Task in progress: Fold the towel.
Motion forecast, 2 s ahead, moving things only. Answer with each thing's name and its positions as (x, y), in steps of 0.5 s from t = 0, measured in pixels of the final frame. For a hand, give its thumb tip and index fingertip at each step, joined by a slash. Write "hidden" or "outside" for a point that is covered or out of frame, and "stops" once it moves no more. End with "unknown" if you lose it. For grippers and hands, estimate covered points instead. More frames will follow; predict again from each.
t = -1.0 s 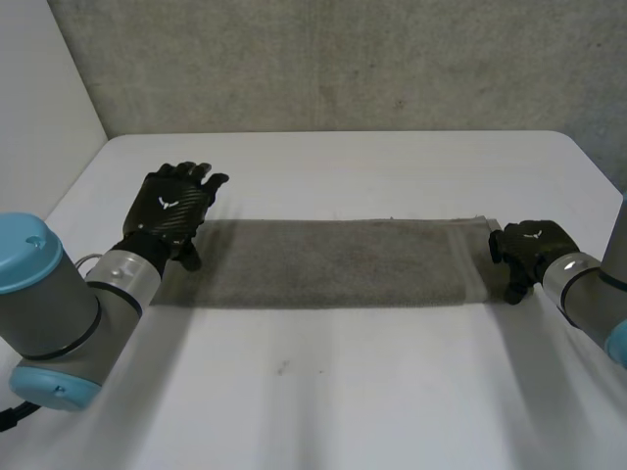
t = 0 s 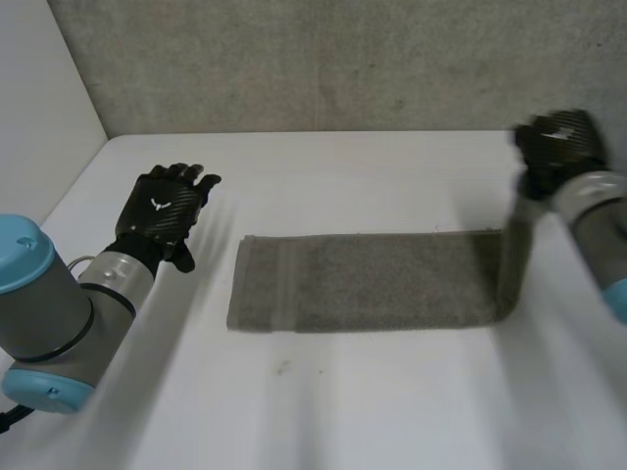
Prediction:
gray towel: (390, 279) (364, 280) (339, 281) (315, 278) (296, 276)
left robot hand: (188, 268)/(217, 179) (230, 278)/(259, 187) (271, 288)/(301, 195) (208, 261)/(225, 165) (158, 239)/(164, 141)
right robot hand: (525, 192)/(519, 147) (480, 262)/(465, 201) (434, 332)/(411, 255) (341, 354)/(305, 293) (266, 371)/(220, 324)

